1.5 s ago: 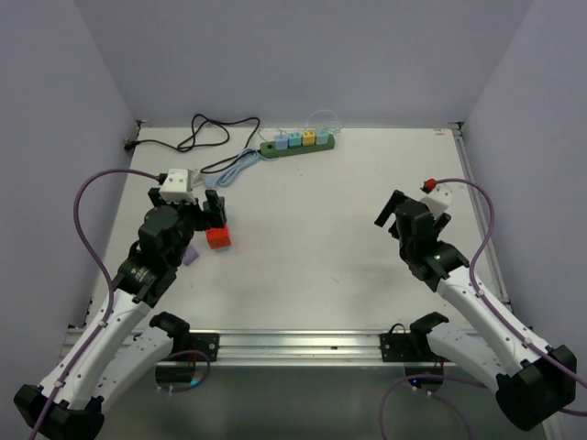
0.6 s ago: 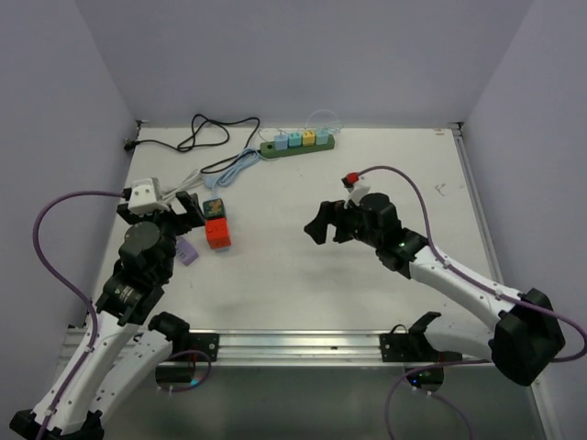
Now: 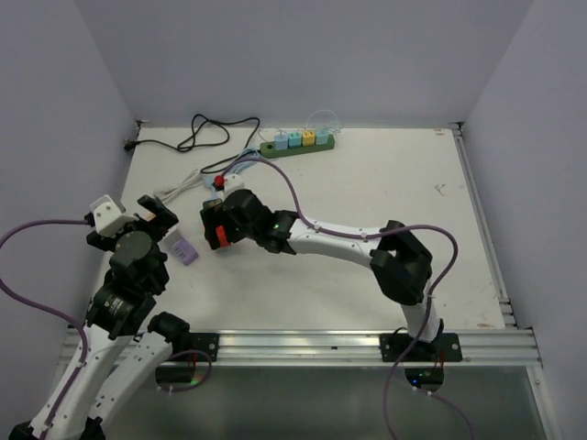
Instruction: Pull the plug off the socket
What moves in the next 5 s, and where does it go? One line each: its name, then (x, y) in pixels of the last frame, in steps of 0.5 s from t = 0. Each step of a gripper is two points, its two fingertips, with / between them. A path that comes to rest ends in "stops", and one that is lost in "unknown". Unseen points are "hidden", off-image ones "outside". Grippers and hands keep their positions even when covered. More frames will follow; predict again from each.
red cube plug adapter: (217, 234) (219, 234) (220, 234) (232, 237) (283, 248) (313, 257) (315, 259) (316, 261) (316, 260) (313, 258) (311, 257)
dark green cube plug adapter: (215, 211) hidden hidden hidden hidden (295, 236) (297, 238) (299, 240) (298, 241) (294, 240) (292, 239)
light blue power strip: (218, 225) (219, 225) (220, 225) (229, 228) (275, 240) (301, 248) (303, 251) (305, 253) (304, 253) (301, 252) (299, 251)
robot's left gripper: (123, 220)/(156, 197) (117, 223)/(149, 199) (118, 223)/(149, 199) (119, 223)/(150, 199) (152, 207)/(185, 195) (234, 228)/(260, 231) (270, 224)/(294, 240) (282, 218)/(303, 237) (287, 220)/(305, 239) (287, 225)/(304, 244) (289, 230)/(302, 244)
robot's right gripper: (207, 235)/(235, 220) (196, 233)/(225, 219) (208, 230)/(236, 221) (216, 233)/(236, 226) (281, 241)/(299, 231) (307, 258)/(322, 245) (306, 260)/(321, 246) (306, 260)/(320, 246) (306, 261)/(320, 247) (301, 254)/(315, 241) (299, 253)/(314, 240)

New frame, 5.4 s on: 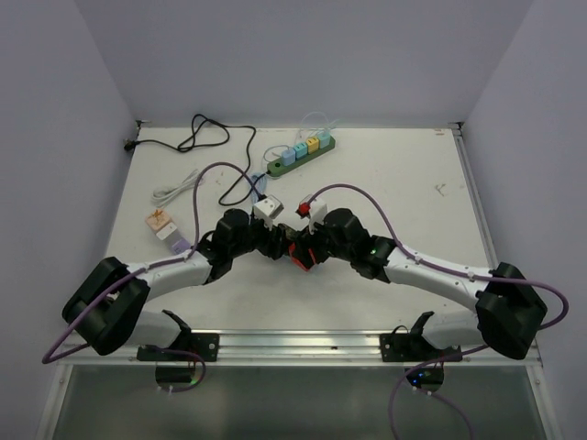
red cube plug adapter: (303, 256) (295, 255) (296, 256) (298, 253) (297, 253) (294, 259) stops
dark green cube plug adapter: (283, 238) (276, 238) (277, 238) (278, 236) (276, 236) (274, 239) (272, 240) stops
light blue power strip: (291, 251) (283, 251) (284, 251) (286, 249) (285, 249) (282, 253) (280, 254) stops
robot's left gripper: (279, 229)/(293, 241) (269, 229)/(284, 240) (265, 228)/(281, 237) (271, 230)/(286, 239) (265, 225)/(281, 234) (268, 230)/(283, 240) (264, 226)/(280, 235) (263, 231)/(279, 240) (262, 228)/(278, 237) (261, 233)/(276, 242) (259, 232)/(275, 242)
robot's right gripper: (294, 252)/(308, 239) (287, 252)/(301, 238) (284, 252)/(298, 237) (289, 255)/(303, 240) (288, 248)/(301, 234) (286, 260)/(300, 243) (288, 249)/(302, 235) (283, 262)/(296, 245) (288, 252)/(302, 239) (281, 265)/(295, 249) (284, 259)/(298, 245)

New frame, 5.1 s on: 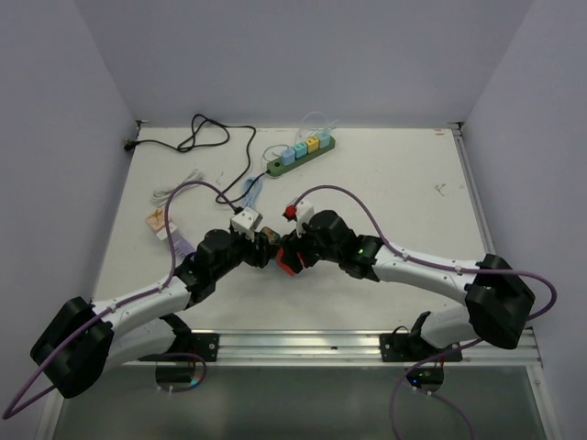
dark green cube plug adapter: (268, 242) (267, 243) (268, 243) (266, 242) (262, 237) (257, 233) (261, 227) (275, 222) (284, 233) (290, 232) (310, 218)
robot's left gripper: (259, 232)/(275, 242) (259, 234)/(275, 244) (259, 232)/(275, 242) (257, 233)/(273, 242) (257, 234)/(273, 244) (247, 222)/(265, 230) (247, 214)/(265, 220) (266, 215)/(281, 221) (278, 228)/(290, 233) (279, 230)/(292, 236) (251, 209)/(277, 212)
robot's right gripper: (284, 259)/(298, 245) (279, 270)/(293, 254) (284, 262)/(299, 248) (281, 265)/(295, 251) (279, 270)/(294, 255) (281, 267)/(295, 254) (289, 276)/(311, 255) (280, 258)/(303, 233) (277, 251)/(298, 226) (279, 251)/(293, 232) (288, 244)/(305, 229)

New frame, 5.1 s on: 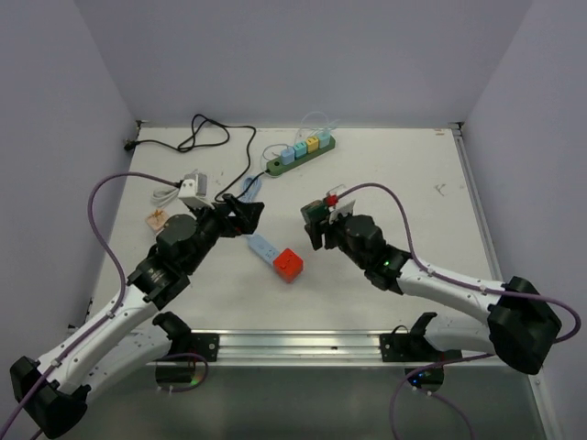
dark green cube plug adapter: (316, 214) (374, 190) (388, 182) stops
robot's left gripper: (234, 203)/(262, 203) (216, 212)/(248, 208) (217, 218)/(248, 215) (218, 217)/(250, 215) (221, 214)/(253, 213) (224, 224)/(255, 225) (224, 224)/(254, 225) (228, 227)/(257, 227) (243, 235)/(266, 228) (249, 248)/(269, 239) (242, 246)/(262, 234)
robot's right gripper: (306, 226)/(325, 216) (370, 188)/(390, 192) (379, 184)/(398, 187) (375, 185)/(401, 191) (362, 174)/(391, 177) (288, 262)/(309, 241) (273, 277)/(290, 255) (277, 267)/(290, 252) (272, 258)/(287, 244) (274, 258)/(289, 244) (276, 253)/(292, 240)

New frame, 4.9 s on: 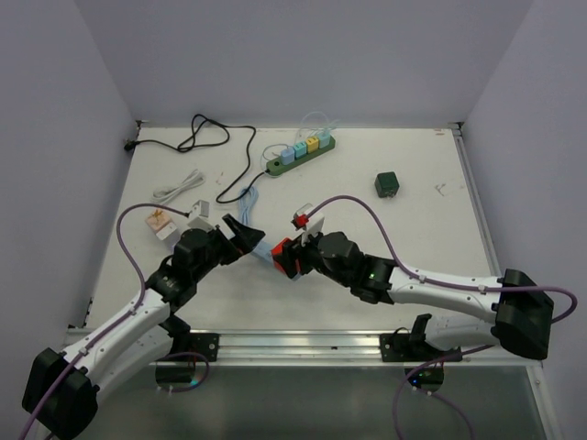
red cube plug adapter: (286, 256) (283, 253) (273, 267) (272, 268) (311, 240) (350, 220) (379, 214) (393, 209) (391, 207) (400, 206) (402, 208)
light blue power strip: (276, 259) (272, 258) (259, 261) (252, 264) (247, 270) (236, 262) (226, 249) stops
robot's left gripper: (242, 243)/(262, 232) (250, 258)/(267, 242) (249, 237)/(254, 232) (243, 235)/(249, 231) (238, 249)/(245, 245) (231, 224)/(238, 220) (217, 218)/(236, 206) (208, 200)/(233, 190) (200, 191)/(227, 184) (189, 199)/(220, 194) (185, 200)/(216, 195)
robot's right gripper: (275, 254)/(292, 241) (271, 251)/(288, 238) (266, 267)/(282, 254) (265, 270)/(281, 258) (294, 238)/(313, 230) (355, 209)/(375, 212) (379, 204)/(396, 211) (393, 199)/(406, 210) (390, 197)/(401, 207) (400, 195)/(413, 211) (403, 199)/(417, 217)

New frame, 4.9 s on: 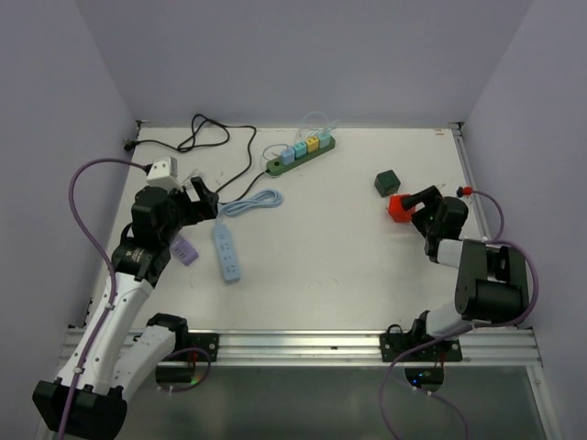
purple power strip: (177, 243) (177, 243) (177, 243) (177, 243) (177, 243) (177, 243) (178, 243) (187, 246) (206, 255) (240, 276) (260, 266)
peach cube plug adapter: hidden hidden hidden hidden hidden hidden hidden (171, 227) (187, 232) (219, 254) (248, 246)
white plug adapter: hidden hidden (169, 235) (169, 235) (169, 235) hidden hidden (180, 238) (199, 242) (234, 262) (266, 256)
robot's left gripper: (185, 200)/(216, 195) (179, 200)/(211, 195) (147, 206)/(180, 191) (137, 211)/(169, 193) (124, 222)/(154, 198) (121, 224)/(151, 199) (121, 224)/(151, 199) (122, 224)/(151, 199) (122, 224)/(151, 199) (141, 216)/(171, 197) (195, 224)/(221, 217)
robot's right gripper: (403, 198)/(416, 216) (407, 195)/(423, 213) (311, 209)/(332, 207) (207, 244)/(227, 227) (180, 263)/(200, 247) (175, 262)/(198, 248) (177, 261)/(199, 250) (192, 262)/(208, 255) (213, 255)/(227, 245) (258, 285)/(268, 272) (278, 284)/(296, 258)

